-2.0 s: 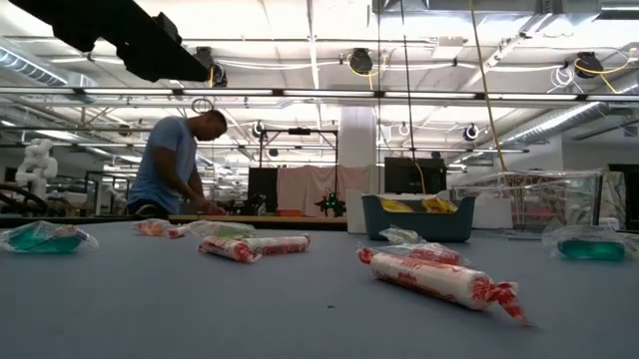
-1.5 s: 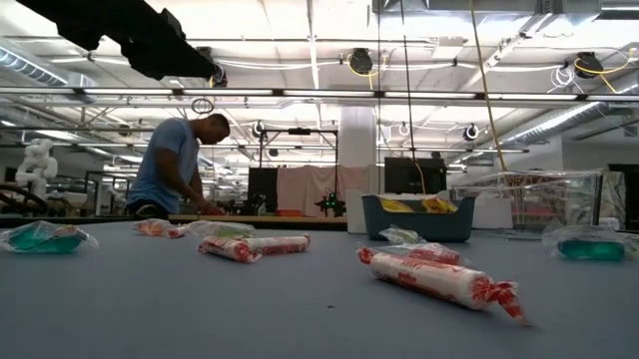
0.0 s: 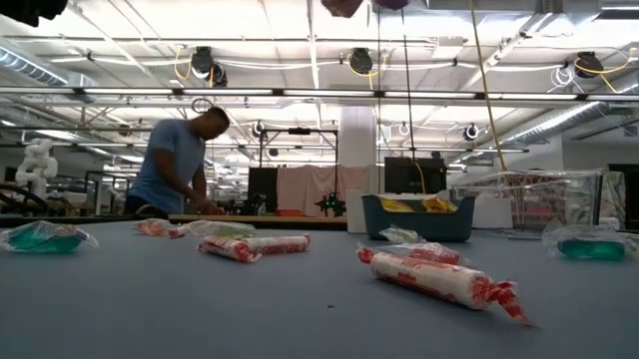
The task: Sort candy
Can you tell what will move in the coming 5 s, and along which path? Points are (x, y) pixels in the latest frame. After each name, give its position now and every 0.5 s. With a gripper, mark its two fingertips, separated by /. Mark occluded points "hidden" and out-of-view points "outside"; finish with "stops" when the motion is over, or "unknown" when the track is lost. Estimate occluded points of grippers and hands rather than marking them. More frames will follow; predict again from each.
yellow candy packet: (354, 2) (326, 8) (373, 12) hidden hidden hidden hidden (357, 63) (387, 134) (406, 169) (410, 183)
robot's right gripper: outside outside outside outside outside outside outside (346, 67)/(347, 67) (388, 145)/(388, 144) (403, 170)/(403, 169) (410, 198)/(411, 197)

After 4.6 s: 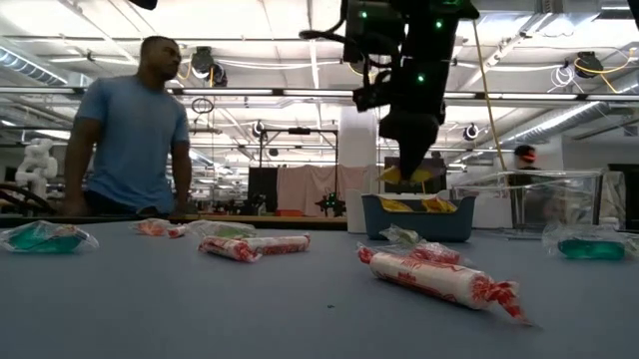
yellow candy packet: (409, 176) (411, 185) (412, 195) (414, 196) (414, 196) (410, 198) (410, 200) (411, 202) (413, 204) stops
robot's left gripper: outside outside outside outside outside outside outside outside outside outside (178, 12)/outside
robot's right gripper: (407, 177)/(407, 176) (409, 199)/(410, 198) (406, 192)/(409, 186) (411, 176)/(414, 171) (410, 150)/(411, 150) (431, 217)/(431, 217) (416, 180)/(416, 180) (408, 184)/(408, 184) (416, 200)/(416, 200) (399, 134)/(399, 134) (384, 71)/(384, 71)

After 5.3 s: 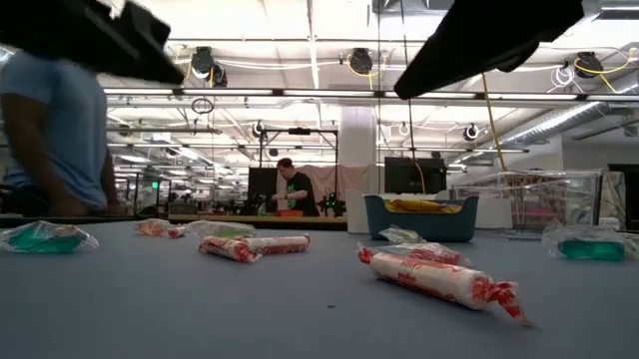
red and white candy roll: (229, 248) (229, 248) (220, 246) (218, 248) (201, 204) (195, 116) (190, 38) (196, 42) (207, 43) (206, 48) (204, 53)
robot's left gripper: (180, 86)/(135, 75) (216, 197)/(165, 205) (226, 249)/(186, 256) (211, 262)/(200, 264) (199, 211)/(185, 211) (199, 86)/(187, 82) (194, 51)/(181, 46) (203, 49)/(191, 43) (210, 52)/(200, 46) (212, 49)/(202, 41) (219, 55)/(208, 44)
robot's right gripper: (396, 95)/(396, 95) (382, 88)/(382, 88) (380, 84)/(380, 84) (379, 81)/(379, 81) (374, 75)/(374, 75) (326, 43)/(327, 44) (231, 27)/(259, 57) (219, 5)/(248, 38) (218, 6)/(240, 33) (225, 23)/(237, 37) (233, 39)/(238, 44)

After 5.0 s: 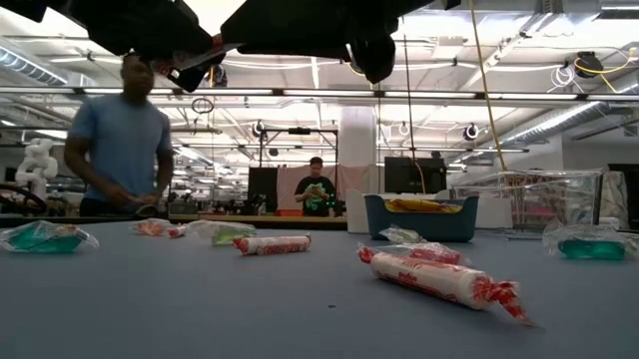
red and white candy roll: (204, 53) hidden hidden hidden hidden hidden hidden hidden (287, 60) hidden hidden
robot's left gripper: (220, 55)/(208, 45) outside (183, 27)/(171, 17) (182, 37)/(171, 28) (182, 37)/(171, 29) (178, 51)/(167, 44) (177, 72)/(167, 67) (189, 96)/(184, 96) (207, 117)/(205, 119) (209, 144)/(210, 146) (210, 150)/(211, 151)
robot's right gripper: (233, 39)/(239, 45) (250, 21)/(255, 27) outside outside outside outside outside (263, 10)/(270, 17) (313, 83)/(318, 83) (370, 143)/(373, 142) (385, 191)/(388, 191)

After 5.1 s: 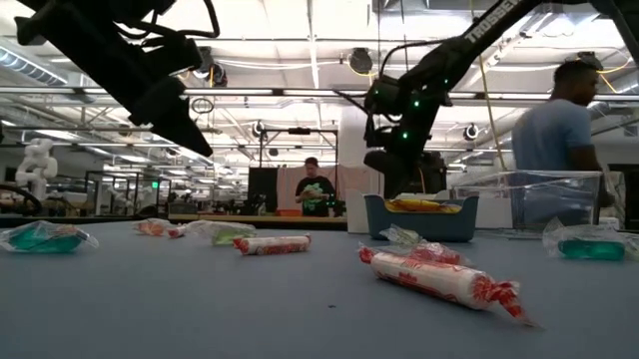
robot's left gripper: (209, 151)/(211, 152) (194, 163)/(196, 164) (192, 165)/(195, 166) (176, 194)/(182, 194) (189, 214)/(207, 214) (169, 223)/(190, 223) (170, 225)/(188, 226) (173, 230)/(179, 231) (193, 228)/(193, 228) (193, 227)/(197, 228) (186, 235)/(191, 237)
robot's right gripper: (386, 199)/(388, 199) (380, 204)/(388, 202) (368, 133)/(378, 135) (356, 86)/(367, 92) (351, 32)/(362, 54) (356, 35)/(368, 55) stops

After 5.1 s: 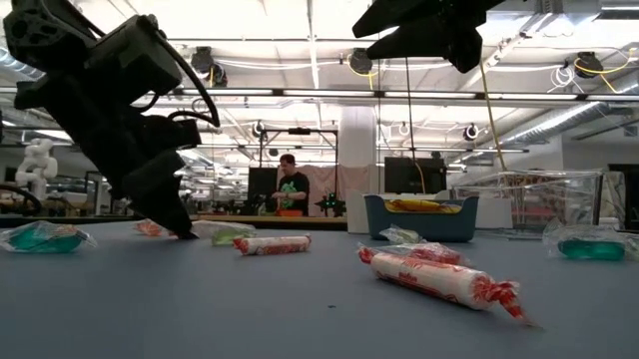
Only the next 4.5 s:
red and white candy roll: (182, 233) (196, 225) (198, 212) (194, 226) (192, 233) hidden (245, 171) (245, 162) (241, 155) (238, 155)
robot's left gripper: (187, 236)/(190, 237) (204, 219)/(204, 220) (200, 204)/(200, 204) (186, 225)/(187, 228) (203, 225)/(203, 234) (208, 250)/(208, 252) (229, 204)/(228, 207) (237, 158)/(235, 159) (238, 155)/(236, 156) (238, 152)/(236, 153)
robot's right gripper: (355, 35)/(367, 55) (345, 68)/(358, 82) (289, 128)/(304, 136) (272, 126)/(287, 133) (271, 126)/(286, 134) (271, 126)/(286, 133) (275, 140)/(289, 144) (260, 139)/(283, 137) (252, 142)/(264, 145) (236, 156)/(246, 156)

